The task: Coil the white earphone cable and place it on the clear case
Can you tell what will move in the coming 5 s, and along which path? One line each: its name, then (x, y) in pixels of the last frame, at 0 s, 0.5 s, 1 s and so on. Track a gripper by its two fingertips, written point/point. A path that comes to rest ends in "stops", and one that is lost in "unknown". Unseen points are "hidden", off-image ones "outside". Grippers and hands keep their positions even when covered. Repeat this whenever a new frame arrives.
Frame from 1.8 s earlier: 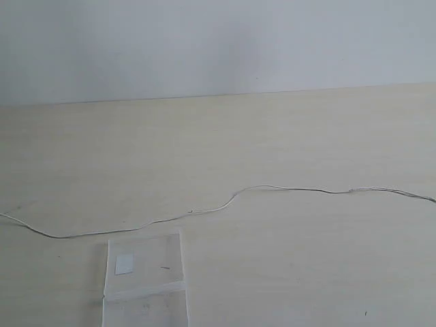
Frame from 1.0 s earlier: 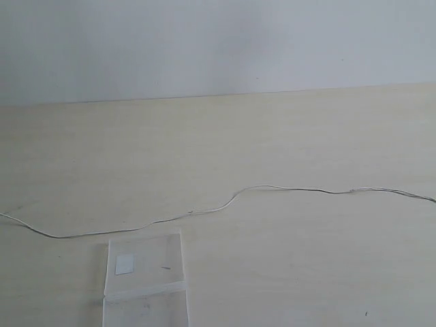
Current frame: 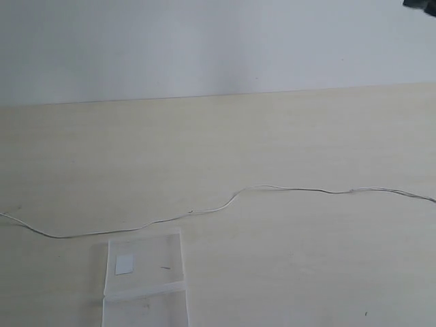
white earphone cable: (218, 208) (218, 208) (218, 208) (218, 208) (218, 208) (218, 208) (219, 205) (221, 150) (240, 115) (270, 117) (273, 119)
robot's right gripper: (405, 3)/(406, 3) (281, 77)/(281, 77) (241, 132)/(241, 131) (239, 180)/(237, 163) (251, 200)/(246, 175) (250, 205)/(246, 181) (248, 196)/(248, 195) (241, 98)/(241, 98) outside stops

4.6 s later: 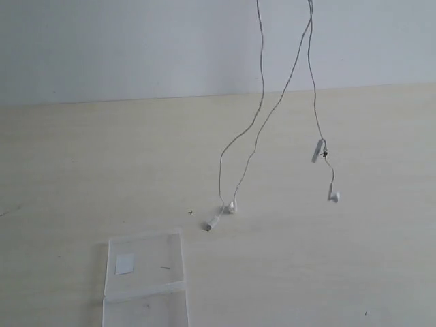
white earphone cable: (276, 117) (273, 119) (270, 121) (267, 122) (267, 119) (267, 116) (272, 132) (265, 145) (270, 146) (277, 139) (266, 90)
robot's left gripper: outside outside outside outside outside outside (91, 19)/(91, 20) (238, 103)/(267, 128) (249, 107)/(282, 127) (285, 130)/(306, 142) (260, 64)/(260, 64)

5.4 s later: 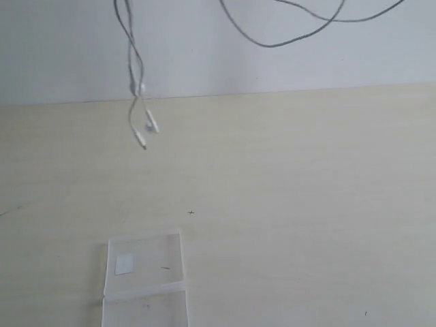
white earphone cable: (198, 44) (135, 71) (72, 97) (41, 96) (67, 97) (73, 106) (82, 109) (82, 112) (72, 112) (62, 109) (73, 108)
robot's right gripper: outside (216, 47)/(240, 39) (163, 27)/(205, 25) (133, 24)/(161, 4) (113, 87)/(142, 61) (71, 83)/(118, 54) (45, 88)/(90, 62) outside/(53, 67) outside/(29, 65) outside/(28, 53) (21, 58)/(23, 58)

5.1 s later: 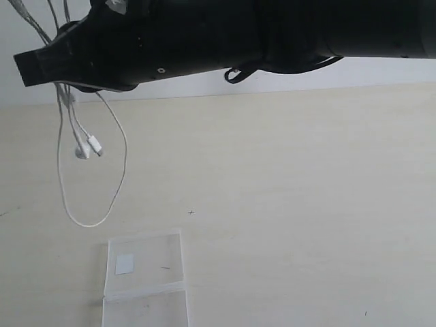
white earphone cable: (76, 108) (123, 89) (137, 73) (139, 59) (131, 67) (129, 81) (137, 106) (159, 131) (186, 180) (191, 274) (147, 246)
robot's left gripper: outside outside outside (31, 15)/(31, 14) (61, 89)/(61, 89) (92, 125)/(92, 125) (87, 125)/(102, 131) (57, 92)/(87, 93) (3, 76)/(6, 76) (11, 118)/(11, 118) (16, 142)/(17, 142)
robot's right gripper: (35, 68)/(37, 67) (105, 73)/(107, 72) (130, 70)/(132, 69) (153, 36)/(155, 35) (158, 23)/(160, 21) (144, 25)/(146, 24) (148, 84)/(149, 83) (165, 101)/(166, 100) (184, 173)/(186, 172) (183, 265)/(185, 264) (129, 202)/(131, 202)

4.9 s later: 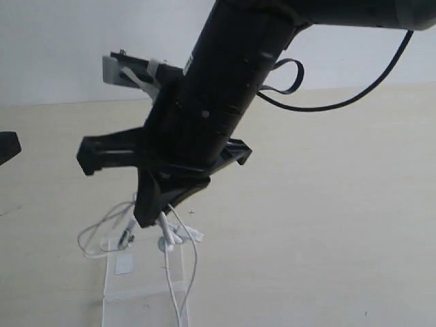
white earphone cable: (150, 245) (136, 248) (152, 263) (167, 277) (172, 176) (179, 119) (189, 93) (194, 86) (172, 110) (157, 170) (156, 235)
clear plastic case: (145, 283) (145, 283) (145, 283) (145, 283) (145, 283) (145, 283) (145, 283) (145, 273) stops
robot's left gripper: (16, 141)/(17, 141) (14, 142)/(14, 142) (13, 142)/(13, 142) (22, 167)/(22, 167) (84, 263)/(85, 263) outside outside (158, 324)/(158, 324) (75, 195)/(75, 195) outside outside
robot's right gripper: (142, 222)/(144, 222) (124, 218)/(126, 218) (136, 240)/(137, 240) (157, 262)/(158, 262) (176, 155)/(178, 155) (176, 73)/(177, 72) (186, 67)/(187, 66) (190, 65)/(191, 64) (172, 66)/(173, 66) (152, 174)/(153, 174) (135, 202)/(136, 201)

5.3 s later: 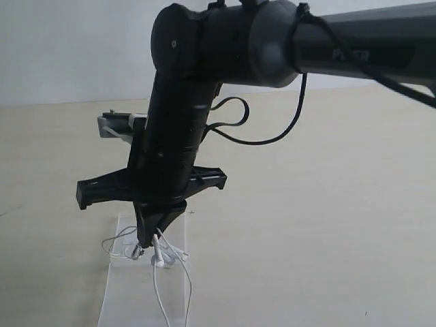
white earphone cable: (155, 262) (140, 258) (136, 256) (146, 264) (151, 254) stops
robot's right gripper: (141, 238)/(143, 238) (125, 228)/(127, 228) (134, 242)/(135, 242) (121, 254)/(158, 246) (98, 207)/(144, 201) (160, 131)/(161, 131) (171, 98)/(171, 98) (169, 84)/(170, 84) (178, 30)/(178, 30) outside outside

